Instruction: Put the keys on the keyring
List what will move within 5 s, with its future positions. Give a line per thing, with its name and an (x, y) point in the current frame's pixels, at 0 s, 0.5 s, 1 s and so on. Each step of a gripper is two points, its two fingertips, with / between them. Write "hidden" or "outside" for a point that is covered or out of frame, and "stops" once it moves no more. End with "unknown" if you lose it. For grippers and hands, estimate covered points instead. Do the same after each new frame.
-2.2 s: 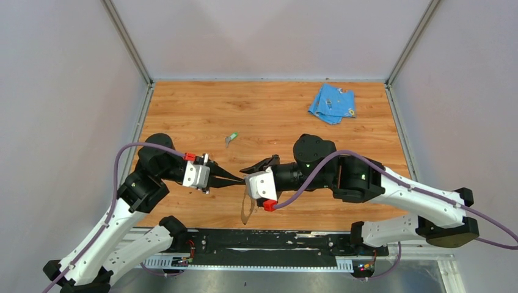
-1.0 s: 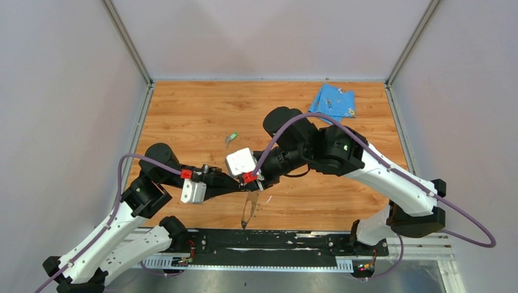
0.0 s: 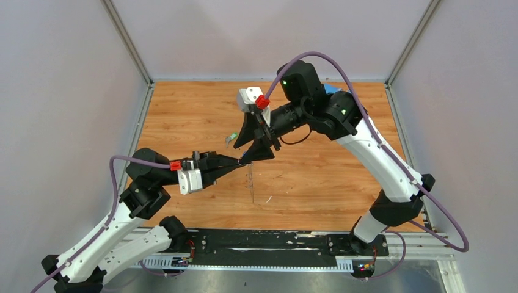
large flat metal keyring: (251, 182) (256, 179) (255, 177) (253, 175) (252, 172) (251, 169) (250, 169) (250, 167) (255, 168) (260, 169) (263, 170)
key with blue tag: (244, 160) (241, 155) (240, 151) (237, 151) (236, 148) (235, 145) (232, 141) (231, 139) (239, 143) (246, 148) (252, 151)
robot's left gripper: (250, 161)/(250, 161) (253, 156)/(253, 156) (252, 154)/(252, 154) (250, 153)/(250, 153) (249, 152)/(249, 152) (247, 149)/(247, 149) (245, 148)/(245, 148) (243, 147)/(243, 147) (242, 151)/(242, 151) (246, 149)/(246, 149) (257, 153)/(257, 153)
robot's right gripper: (239, 162)/(234, 148) (239, 157)/(233, 144) (238, 154)/(234, 147) (236, 153)/(231, 147) (235, 151)/(230, 146) (236, 146)/(230, 141) (233, 143)/(227, 138) (231, 138)/(225, 133) (241, 111)/(236, 102) (270, 134)/(270, 102) (262, 161)/(258, 141)

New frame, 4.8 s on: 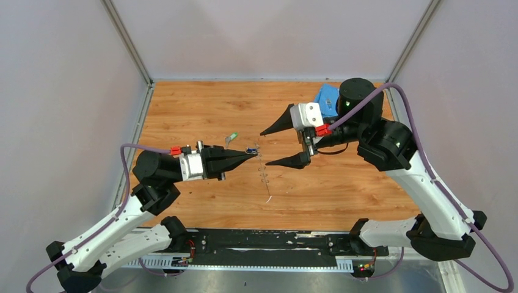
large flat metal keyring: (263, 169) (263, 170) (263, 172) (263, 172) (263, 172) (262, 171) (261, 172) (260, 174) (262, 177) (264, 183) (266, 189)
key with blue tag: (252, 151) (252, 151) (252, 151) (253, 151) (253, 151) (252, 150) (252, 150) (255, 152) (257, 159) (257, 165) (257, 171)
robot's left gripper: (256, 152)/(256, 152) (258, 153)/(258, 153) (258, 154)/(258, 154) (258, 154)/(258, 154) (258, 154)/(258, 154) (257, 152)/(257, 152) (257, 149)/(258, 153) (251, 149)/(254, 159) (250, 145)/(254, 157) (254, 160)/(253, 175) (257, 161)/(257, 170)
robot's right gripper: (265, 162)/(260, 135) (260, 160)/(257, 146) (256, 155)/(255, 152) (256, 155)/(255, 148) (256, 154)/(255, 149) (254, 150)/(254, 150) (255, 148)/(255, 148) (258, 148)/(258, 148) (259, 156)/(259, 156) (261, 162)/(261, 162) (260, 166)/(260, 166)

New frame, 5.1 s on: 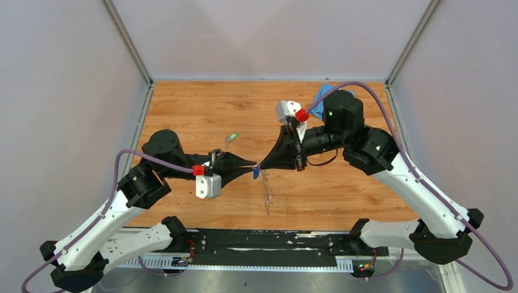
large flat metal keyring: (266, 191) (263, 186) (263, 185) (262, 179) (265, 177) (265, 176) (265, 174) (262, 177) (260, 184) stops
key with blue tag: (257, 172) (257, 169) (258, 169) (259, 164) (256, 161) (258, 163) (259, 165) (259, 167) (258, 170) stops
robot's left gripper: (257, 164)/(256, 168) (252, 169)/(252, 169) (250, 158)/(250, 166) (262, 157)/(262, 168) (258, 153)/(260, 165) (260, 155)/(261, 160) (263, 154)/(264, 156) (263, 159)/(263, 159) (262, 166)/(262, 166) stops
robot's right gripper: (260, 165)/(260, 165) (259, 159)/(259, 159) (262, 158)/(262, 158) (262, 154)/(262, 154) (264, 152)/(264, 152) (262, 153)/(262, 153) (262, 153)/(262, 153) (265, 157)/(267, 134) (263, 161)/(263, 150) (261, 163)/(261, 158) (261, 166)/(260, 157)

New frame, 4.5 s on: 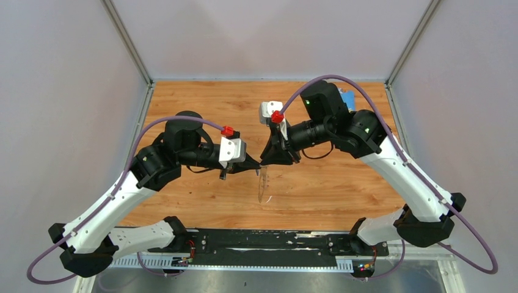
robot's left gripper: (261, 167)/(261, 167) (261, 166)/(261, 166) (261, 165)/(261, 165) (260, 161)/(260, 170) (258, 153)/(258, 166) (256, 158)/(255, 166) (257, 166)/(257, 166) (258, 167)/(258, 170) (258, 160)/(257, 173) (260, 155)/(260, 169) (261, 161)/(261, 166)

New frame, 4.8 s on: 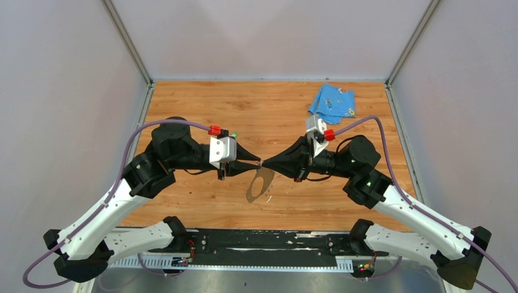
robot's left gripper: (261, 160)/(261, 166) (261, 163)/(261, 163) (262, 166)/(262, 166) (261, 167)/(261, 167) (261, 166)/(261, 166) (258, 165)/(258, 171) (258, 161)/(259, 166) (259, 164)/(259, 168) (259, 167)/(259, 167) (261, 171)/(260, 176) (258, 161)/(259, 169)
robot's right gripper: (262, 162)/(262, 162) (262, 163)/(262, 163) (265, 163)/(267, 143) (264, 168)/(263, 161) (261, 167)/(261, 167) (270, 165)/(270, 165) (265, 165)/(265, 165) (265, 166)/(265, 166) (264, 166)/(264, 166) (263, 162)/(263, 162) (263, 161)/(263, 161)

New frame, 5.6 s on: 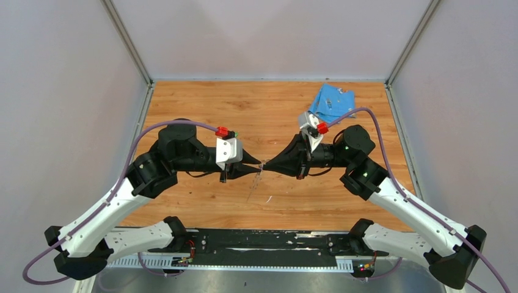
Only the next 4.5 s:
large flat metal keyring: (255, 184) (270, 184) (267, 184) (264, 185) (265, 186) (263, 185) (265, 186) (266, 189) (273, 199) (287, 193)
key with blue tag: (261, 169) (262, 172) (263, 171) (264, 170) (263, 171) (262, 172) (261, 172) (262, 178) (273, 194) hidden
robot's right gripper: (263, 165)/(263, 165) (263, 167)/(263, 167) (266, 163)/(266, 150) (269, 169)/(268, 163) (266, 165)/(265, 161) (264, 164)/(264, 161) (263, 164)/(263, 164) (263, 164)/(263, 164) (261, 166)/(261, 166) (274, 160)/(278, 155)

